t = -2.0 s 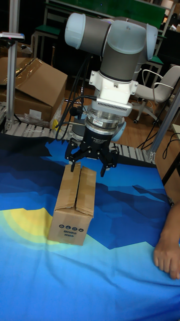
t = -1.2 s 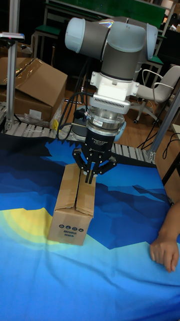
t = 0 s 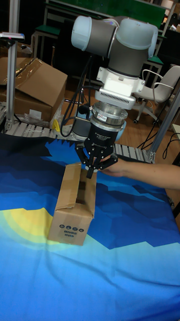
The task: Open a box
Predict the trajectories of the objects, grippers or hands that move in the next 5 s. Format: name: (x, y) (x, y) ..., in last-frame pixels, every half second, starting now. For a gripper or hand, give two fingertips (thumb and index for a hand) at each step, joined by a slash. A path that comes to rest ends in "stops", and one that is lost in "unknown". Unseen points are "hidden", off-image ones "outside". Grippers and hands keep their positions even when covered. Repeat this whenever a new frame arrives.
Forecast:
black two-finger gripper: (87, 177)/(90, 178) (88, 178)/(90, 178) (89, 181)/(91, 181) (90, 187)/(92, 187) (89, 192)/(92, 193) (89, 194)/(91, 195) (88, 189)/(91, 190) (87, 186)/(90, 187) (80, 194)/(82, 194) (79, 187)/(81, 188) (74, 181)/(76, 181)
human hand: (99, 169)/(96, 163) (105, 183)/(102, 180) (101, 186)/(99, 182) (100, 185)/(99, 182) (101, 186)/(99, 183) (101, 186)/(99, 183) (100, 186)/(99, 182) stops

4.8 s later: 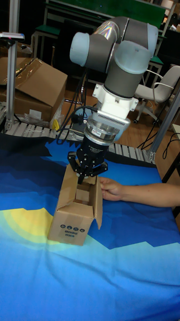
small cardboard box: (75, 207) (75, 205) (73, 205) (73, 206) (72, 205) (72, 205) (73, 204) (74, 203) (74, 203) (74, 203) (74, 201)
black two-finger gripper: (79, 183)/(81, 184) (66, 177)/(68, 177) (54, 176)/(56, 177) (47, 187)/(50, 187) (50, 185)/(52, 186) (53, 183)/(55, 183) (66, 184)/(69, 184) (81, 188)/(83, 188) (82, 189)/(84, 189) (83, 190)/(86, 190) (85, 183)/(88, 184)

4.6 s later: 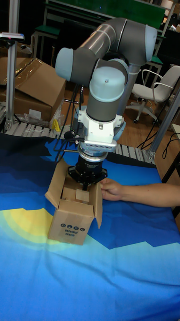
small cardboard box: (74, 203) (74, 201) (74, 199) (75, 198) (75, 197) (74, 200) (74, 201) (75, 200) stops
black two-finger gripper: (84, 190)/(86, 190) (86, 182)/(88, 182) (88, 174)/(91, 174) (91, 166)/(93, 166) (93, 167)/(96, 167) (93, 171)/(95, 171) (93, 171)/(95, 171) (94, 167)/(96, 168) (92, 172)/(94, 172) (84, 187)/(87, 188) (79, 200)/(81, 200)
human hand: (101, 186)/(98, 180) (101, 185)/(98, 179) (101, 184)/(98, 178) (101, 184)/(98, 177) (101, 184)/(98, 177) (99, 186)/(97, 179) (100, 186)/(97, 180) (101, 184)/(98, 179) (101, 183)/(98, 179) (102, 184)/(99, 178) (102, 184)/(99, 177)

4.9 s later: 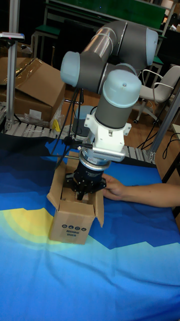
small cardboard box: (75, 200) (76, 200) (77, 201) (77, 202) (78, 202) (78, 202) (78, 202) (78, 201) stops
black two-finger gripper: (78, 200)/(81, 200) (80, 201)/(82, 201) (81, 202)/(83, 202) (82, 203)/(84, 203) (78, 202)/(80, 202) (78, 201)/(80, 202) (81, 200)/(83, 201) (84, 205)/(86, 205) (86, 213)/(88, 214) (87, 225)/(89, 226) (88, 237)/(90, 237)
human hand: (102, 184)/(99, 177) (103, 185)/(100, 177) (104, 185)/(101, 178) (105, 186)/(102, 178) (104, 186)/(102, 178) (104, 186)/(102, 178) (105, 186)/(102, 178) (106, 185)/(103, 178) stops

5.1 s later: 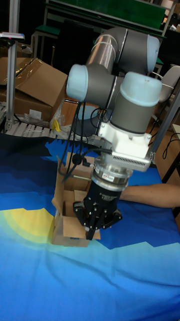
black two-finger gripper: (88, 239)/(91, 240) (85, 238)/(88, 239) (82, 237)/(85, 237) (81, 230)/(84, 230) (83, 213)/(85, 214) (84, 197)/(86, 198) (84, 199)/(86, 200) (84, 207)/(86, 207) (83, 214)/(86, 215) (85, 205)/(88, 205) (87, 199)/(89, 200)
human hand: (107, 185)/(104, 178) (107, 185)/(104, 178) (107, 185)/(104, 178) (107, 185)/(104, 177) (108, 184)/(104, 176) (108, 183)/(104, 175) (109, 183)/(105, 177) (110, 184)/(106, 178) (111, 185)/(106, 180) (111, 189)/(106, 185) (111, 192)/(106, 188)

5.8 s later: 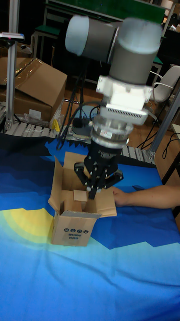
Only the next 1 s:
black two-finger gripper: (90, 198)/(93, 199) (90, 180)/(93, 181) (88, 173)/(91, 174)

